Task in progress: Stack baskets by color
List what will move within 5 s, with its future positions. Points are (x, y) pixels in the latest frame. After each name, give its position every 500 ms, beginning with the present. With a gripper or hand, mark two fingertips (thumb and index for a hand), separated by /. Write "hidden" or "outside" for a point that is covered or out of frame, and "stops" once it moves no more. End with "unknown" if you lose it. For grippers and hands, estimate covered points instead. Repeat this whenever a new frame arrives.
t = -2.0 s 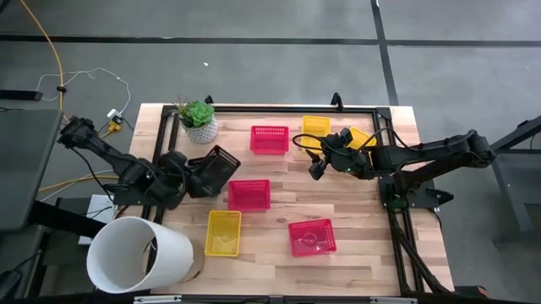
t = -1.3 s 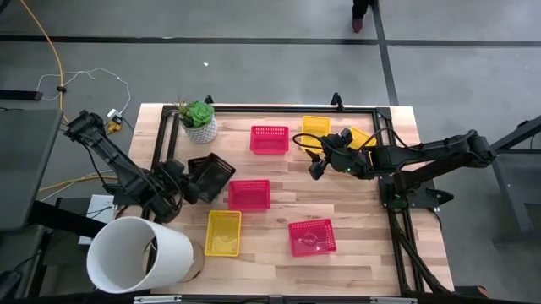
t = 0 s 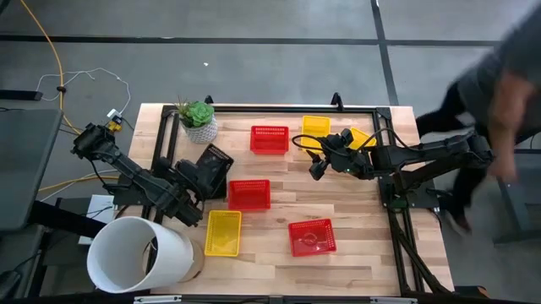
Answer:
black basket: (210, 167) (211, 169) (214, 173) (216, 174) (214, 175) stops
robot's left gripper: (195, 167)/(195, 167) (194, 170)/(194, 170) (198, 174)/(198, 174) (199, 173)/(201, 173) (200, 171)/(206, 174) (200, 163)/(201, 163) (200, 163)/(200, 163) (204, 170)/(204, 170) (212, 162)/(212, 162) (233, 155)/(233, 155) (234, 153)/(234, 153)

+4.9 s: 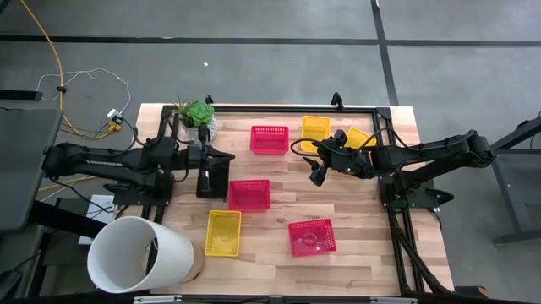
robot's right gripper: (304, 157)/(311, 145) (303, 159)/(310, 146) (301, 164)/(307, 150) (286, 174)/(289, 159) (272, 157)/(277, 145) (270, 160)/(273, 147) (271, 160)/(274, 147) (271, 160)/(274, 147) (270, 162)/(273, 150) (271, 158)/(275, 146) (275, 156)/(277, 149)

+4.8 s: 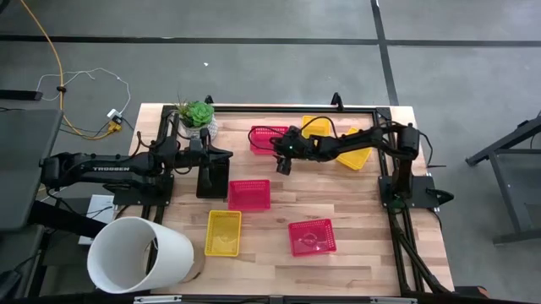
pink basket: (270, 140) (264, 154) (259, 168) (256, 180) (254, 190) (257, 188) (261, 184) stops
pink basket: (249, 195) (249, 195) (249, 195) (250, 195) (252, 195) (256, 190) (260, 186) stops
robot's right gripper: (273, 156)/(276, 145) (274, 155)/(274, 154) (267, 182)/(267, 182) (257, 199)/(257, 199) (258, 206)/(258, 206) (266, 201)/(266, 201) (266, 200)/(266, 199) (270, 198)/(271, 183) (290, 197)/(293, 183) stops

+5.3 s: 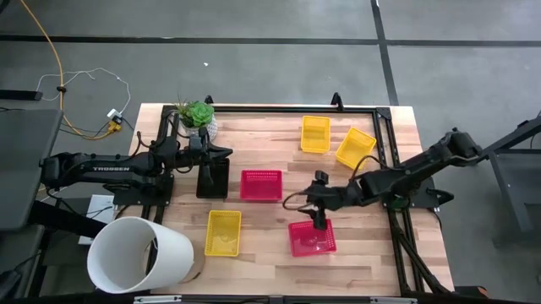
pink basket: (261, 185) (261, 185) (261, 185) (261, 185) (261, 185) (261, 185) (262, 187) (269, 192) stops
pink basket: (261, 187) (261, 187) (261, 187) (261, 187) (261, 187) (261, 187) (262, 188) (269, 193) stops
pink basket: (312, 237) (312, 237) (312, 237) (309, 235) (307, 233) (284, 207) (263, 183) (269, 191) stops
robot's right gripper: (298, 210)/(299, 195) (306, 224)/(306, 209) (307, 235)/(307, 221) (308, 233)/(308, 219) (309, 221)/(309, 220) (281, 197)/(281, 197) (264, 169)/(264, 169) (273, 179)/(273, 179) (276, 179)/(276, 169) (275, 182)/(275, 180) (270, 177)/(270, 177)

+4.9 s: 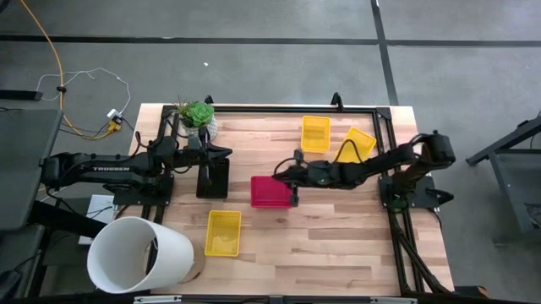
robot's left gripper: (232, 151)/(232, 151) (232, 151)/(232, 151) (233, 152)/(233, 152) (233, 152)/(233, 152) (233, 152)/(233, 152) (233, 152)/(233, 152) (233, 154)/(233, 154) (239, 161)/(239, 163) (245, 163)/(246, 170) (244, 170)/(245, 179) (237, 188)/(235, 196)
robot's right gripper: (272, 177)/(272, 177) (269, 173)/(269, 173) (288, 174)/(288, 174) (301, 174)/(301, 174) (301, 165)/(301, 164) (308, 154)/(314, 142) (313, 157)/(319, 145) (314, 158)/(319, 146) (317, 156)/(320, 148) (317, 159)/(317, 159) (317, 160)/(317, 160)

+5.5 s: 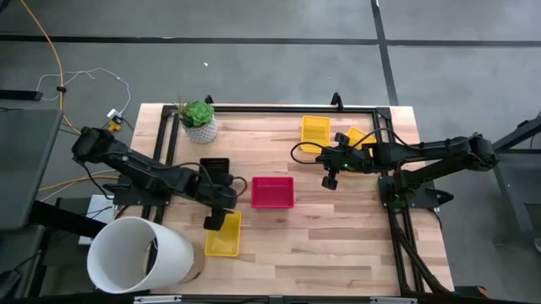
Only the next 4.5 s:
yellow basket: (223, 233) (223, 234) (223, 234) (222, 235) (234, 219) (260, 195) (279, 173) (301, 142) (311, 129) (307, 132)
human hand: outside outside outside outside outside outside outside (269, 301)/(270, 291) (277, 281)/(280, 270) (280, 274)/(284, 264)
robot's left gripper: (235, 204)/(233, 212) (235, 208)/(233, 215) (234, 214)/(232, 222) (234, 219)/(234, 220) (238, 208)/(238, 208) (268, 167)/(268, 167) (270, 151)/(270, 151) (298, 123)/(298, 123) (315, 102)/(315, 102) (315, 112)/(315, 112)
robot's right gripper: (317, 160)/(317, 160) (317, 160)/(317, 160) (317, 160)/(317, 160) (316, 160)/(316, 160) (315, 166)/(315, 166) (321, 160)/(321, 160) (323, 158)/(323, 158) (323, 149)/(323, 149) stops

